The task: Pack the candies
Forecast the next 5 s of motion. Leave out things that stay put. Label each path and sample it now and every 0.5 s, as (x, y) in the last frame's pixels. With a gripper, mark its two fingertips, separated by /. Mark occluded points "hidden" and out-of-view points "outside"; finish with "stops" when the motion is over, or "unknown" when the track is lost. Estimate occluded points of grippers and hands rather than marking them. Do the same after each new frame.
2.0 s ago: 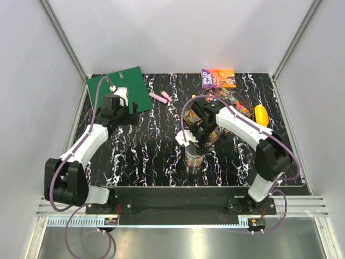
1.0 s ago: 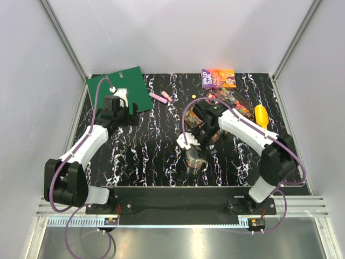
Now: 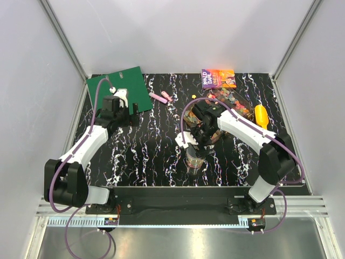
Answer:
robot's left gripper: (121, 119)/(138, 120) (121, 120)/(138, 121) (122, 121)/(139, 121) (122, 122)/(139, 122) (150, 126)/(151, 126) (171, 134)/(171, 134) (164, 129)/(175, 132) (156, 131)/(169, 135) (149, 128)/(164, 134) (149, 130)/(163, 136) (160, 147)/(171, 159)
robot's right gripper: (201, 158)/(191, 143) (201, 159)/(191, 144) (201, 159)/(191, 144) (200, 158)/(191, 143) (200, 159)/(191, 143) (200, 158)/(192, 142) (201, 156)/(195, 140) (194, 153)/(194, 153) (193, 151)/(193, 151) (195, 152)/(195, 152) (198, 150)/(196, 132)

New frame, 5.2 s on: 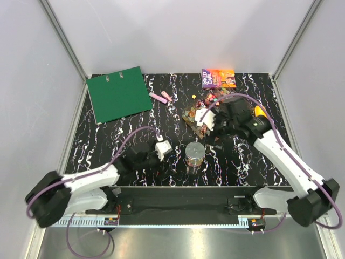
robot's left gripper: (166, 157)/(175, 171) (179, 155)/(184, 171) (193, 149)/(197, 166) (198, 152)/(200, 164) stops
robot's right gripper: (207, 142)/(210, 123) (212, 156)/(213, 137) (211, 157)/(212, 139) (213, 158)/(211, 140) (209, 150)/(202, 134) (212, 156)/(202, 141) (212, 158)/(201, 143) (221, 168)/(211, 152) (216, 157)/(208, 141) (211, 152)/(202, 137) (211, 157)/(200, 142)

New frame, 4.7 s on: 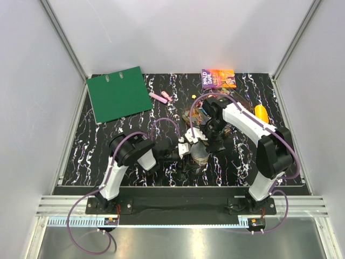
robot's right gripper: (211, 156)/(201, 142) (213, 158)/(202, 143) (218, 165)/(209, 149) (221, 176)/(211, 159) (213, 156)/(206, 139) (208, 155)/(198, 139) (206, 158)/(195, 143) (206, 157)/(195, 142) (204, 157)/(196, 142) (203, 158)/(198, 142) (201, 158)/(198, 142)

